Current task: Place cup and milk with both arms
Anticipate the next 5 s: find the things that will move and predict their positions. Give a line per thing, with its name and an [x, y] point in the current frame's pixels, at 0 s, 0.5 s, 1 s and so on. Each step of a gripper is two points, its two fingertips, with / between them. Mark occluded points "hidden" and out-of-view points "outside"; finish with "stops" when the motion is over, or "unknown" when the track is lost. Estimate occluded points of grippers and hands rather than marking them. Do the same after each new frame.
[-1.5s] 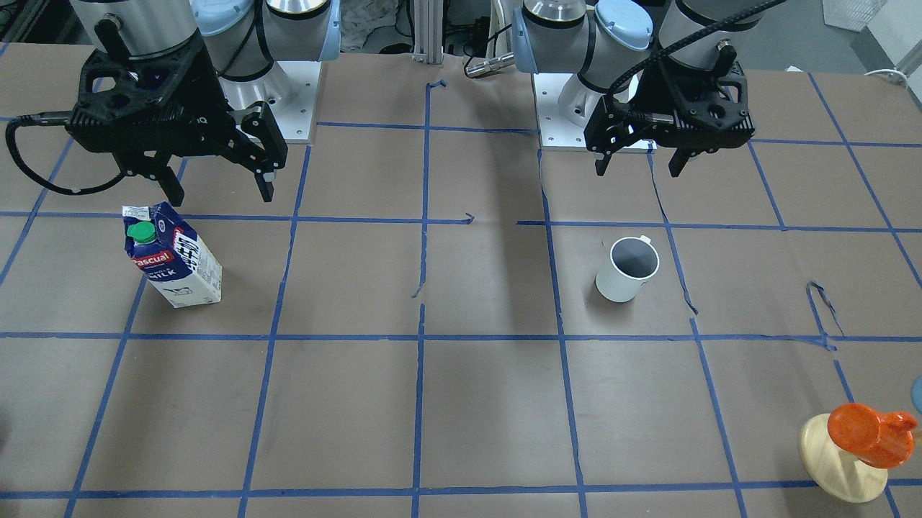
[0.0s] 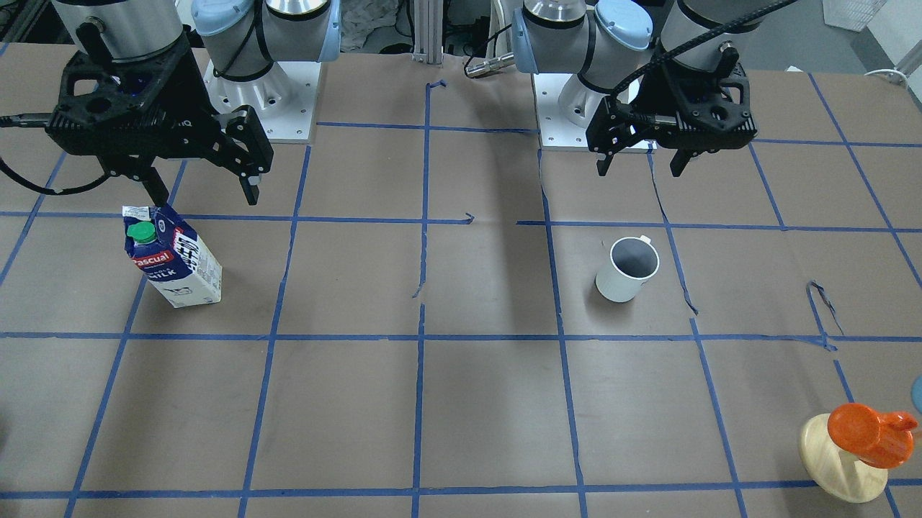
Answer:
white mug: [627, 269] [627, 269] [627, 269] [627, 269] [627, 269] [627, 269] [627, 269] [627, 269] [617, 276] [598, 288] [578, 301]
robot's left gripper: [669, 173]/[603, 173] [670, 175]/[603, 174] [675, 177]/[609, 178] [728, 204]/[669, 207] [717, 242]/[666, 244] [683, 246]/[641, 256] [679, 247]/[642, 261] [668, 252]/[636, 268] [654, 261]/[640, 268] [654, 276]/[652, 277] [610, 296]/[607, 296]

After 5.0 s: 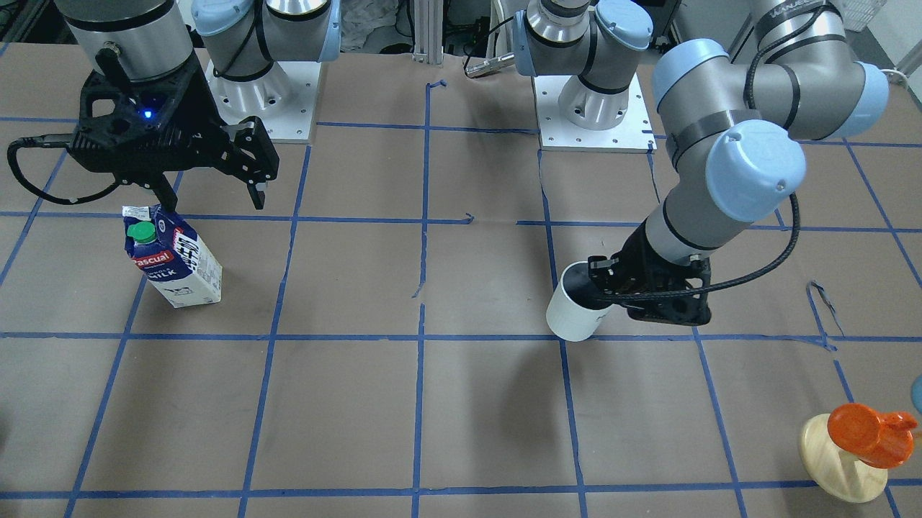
white mug: [579, 301] [524, 312] [469, 323] [438, 330] [429, 333] stops
blue and white milk carton: [173, 258] [173, 258] [173, 258] [173, 258] [173, 258] [173, 258] [173, 258] [170, 260] [164, 264] [171, 272] [260, 304]
robot's left gripper: [611, 296]/[608, 295] [535, 317]/[533, 316] [484, 328]/[482, 326] [464, 337]/[462, 335] [454, 338]/[447, 330] [496, 323]/[460, 288] [619, 281]/[555, 259] [696, 235]/[625, 234] [689, 217]/[622, 220] [696, 208]/[629, 209] [696, 203]/[629, 204]
robot's right gripper: [256, 203]/[176, 206] [249, 203]/[167, 207] [249, 203]/[167, 207] [250, 203]/[168, 207] [250, 203]/[169, 207] [240, 208]/[160, 211] [168, 224]/[96, 233] [175, 229]/[114, 240] [176, 235]/[136, 242] [157, 244]/[134, 247] [249, 277]/[225, 278]

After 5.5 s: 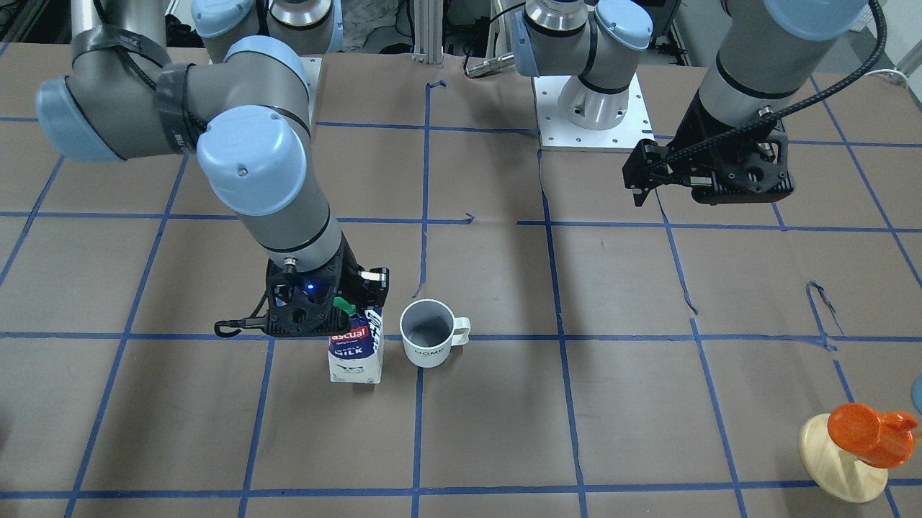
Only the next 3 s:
robot's left gripper: [706, 200]/[639, 202] [708, 200]/[640, 202] [708, 211]/[640, 213] [716, 221]/[646, 224] [701, 214]/[631, 214] [689, 210]/[621, 208] [691, 207]/[622, 205]
robot's right gripper: [360, 309]/[337, 310] [380, 310]/[356, 311] [385, 296]/[332, 300] [349, 214]/[277, 216] [306, 180]/[228, 180] [247, 180]/[167, 179] [246, 179]/[165, 179]

